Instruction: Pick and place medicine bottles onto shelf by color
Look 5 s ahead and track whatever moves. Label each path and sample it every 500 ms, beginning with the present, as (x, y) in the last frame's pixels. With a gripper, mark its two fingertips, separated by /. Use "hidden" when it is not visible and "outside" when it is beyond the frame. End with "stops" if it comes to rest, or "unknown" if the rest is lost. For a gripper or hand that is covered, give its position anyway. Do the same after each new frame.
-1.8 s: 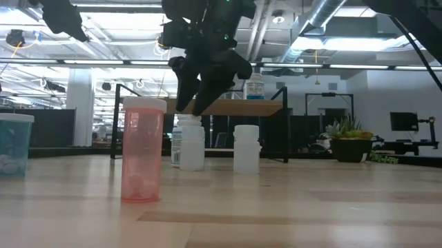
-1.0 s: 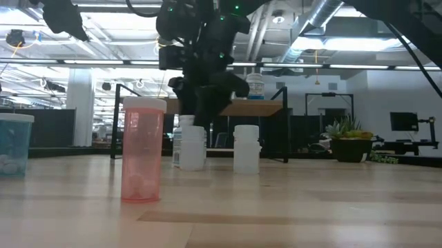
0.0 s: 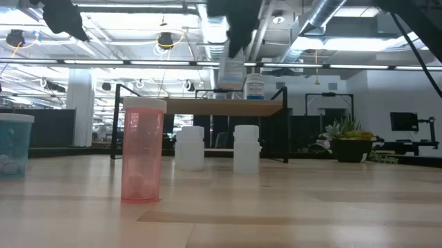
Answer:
white labeled medicine bottle: (232, 65) (242, 71) (252, 77) (256, 82) stops
robot's left gripper: (87, 40)/(81, 28) (87, 40)/(81, 28) (87, 40)/(81, 28) (87, 40)/(81, 28) (87, 40)/(81, 28) (87, 40)/(81, 28) (87, 40)/(81, 28) (87, 40)/(81, 28) (87, 40)/(81, 28) (87, 40)/(81, 28) (97, 29)/(90, 15)
robot's right gripper: (231, 66)/(232, 71) (254, 73)/(256, 76) (254, 82)/(255, 84) (256, 84)/(258, 86) (256, 83)/(259, 86) (260, 59)/(265, 64) (277, 64)/(278, 71) (256, 80)/(260, 84) (256, 89)/(260, 91) (262, 87)/(266, 89) (299, 48)/(300, 53)

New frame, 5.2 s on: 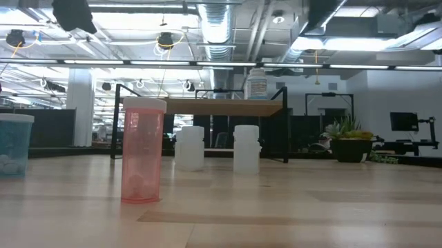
blue translucent pill bottle: (12, 145) (12, 145) (12, 145) (12, 145) (12, 145) (60, 93) (130, 64) (156, 73) (154, 89) (151, 90) (150, 90)
robot's left gripper: (95, 33)/(88, 18) (82, 49)/(62, 29) (37, 92)/outside (33, 135)/outside (38, 137)/outside (69, 87)/(58, 82) (153, 44)/(150, 41) (156, 71)/(156, 70) (155, 88)/(155, 88) (150, 87)/(150, 86) (150, 88)/(149, 86)
robot's right gripper: (312, 36)/(313, 41) (348, 42)/(351, 50) (352, 43)/(354, 53) (352, 44)/(354, 53) (352, 44)/(354, 53) (352, 45)/(354, 53) (350, 43)/(352, 51) (346, 41)/(350, 49) (344, 46)/(349, 53) (344, 50)/(348, 57) (344, 50)/(348, 57)

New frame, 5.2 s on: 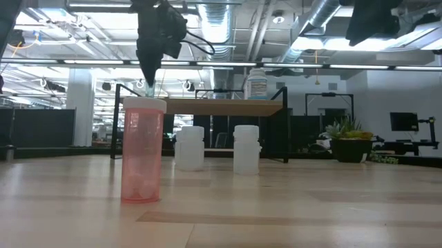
robot's left gripper: (151, 87)/(150, 85) (151, 87)/(150, 85) (164, 72)/(163, 71) (174, 40)/(174, 35) outside outside outside (143, 29)/(137, 17) (135, 48)/(128, 39) (139, 56)/(134, 47) (190, 74)/(187, 67)
robot's right gripper: (345, 49)/(349, 57) (346, 49)/(350, 57) (347, 49)/(351, 56) (347, 48)/(351, 56) (321, 45)/(325, 53) (302, 70)/(305, 76) (281, 80)/(286, 87) (260, 92)/(268, 101) (245, 123)/(256, 127) (250, 122)/(261, 127) (319, 64)/(328, 79)

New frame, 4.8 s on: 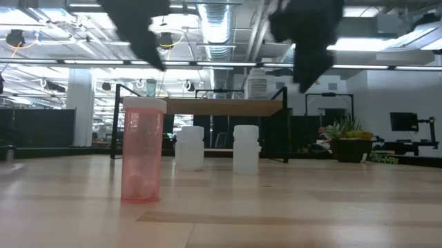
robot's left gripper: (166, 71)/(162, 64) (225, 88)/(224, 84) (245, 120)/(247, 119) (243, 123)/(246, 125) (244, 124)/(247, 124) (244, 125)/(247, 124) (245, 131)/(247, 132) (244, 144)/(246, 146) (242, 147)/(245, 149) (244, 140)/(247, 142) (239, 139)/(241, 141)
robot's right gripper: (291, 95)/(300, 104) (357, 26)/(364, 49) (414, 8)/(412, 35) (425, 7)/(419, 35) stops

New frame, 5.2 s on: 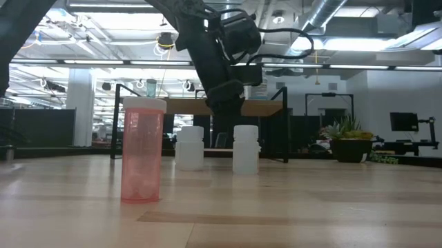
small yellow pill bottle: hidden hidden hidden hidden (221, 70) (195, 69) (176, 74) (162, 84) (157, 88) stops
robot's left gripper: (240, 139)/(242, 141) (241, 139)/(243, 140) (241, 139)/(243, 140) (240, 126)/(241, 125) (219, 51)/(219, 48) (188, 58)/(188, 56) (174, 70)/(175, 69) (162, 80)/(162, 79) (160, 87)/(160, 85) (157, 87)/(157, 85) (156, 87)/(156, 86)

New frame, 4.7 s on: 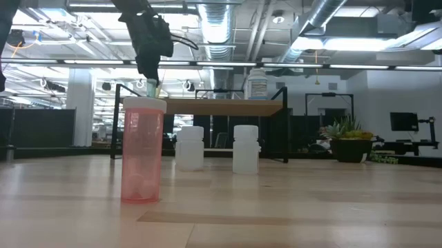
robot's left gripper: (157, 87)/(157, 85) (155, 87)/(155, 86) (157, 87)/(157, 86) (157, 92)/(157, 91) (159, 92)/(160, 91) (158, 93)/(160, 91) (167, 76)/(169, 73) (179, 43)/(178, 35) outside outside outside
robot's right gripper: (423, 0)/(419, 31) (423, 1)/(419, 31) (423, 0)/(419, 31) (424, 0)/(420, 31) outside/(429, 28) outside/(429, 28) outside/(430, 27) outside/(431, 27) outside/(434, 26) stops

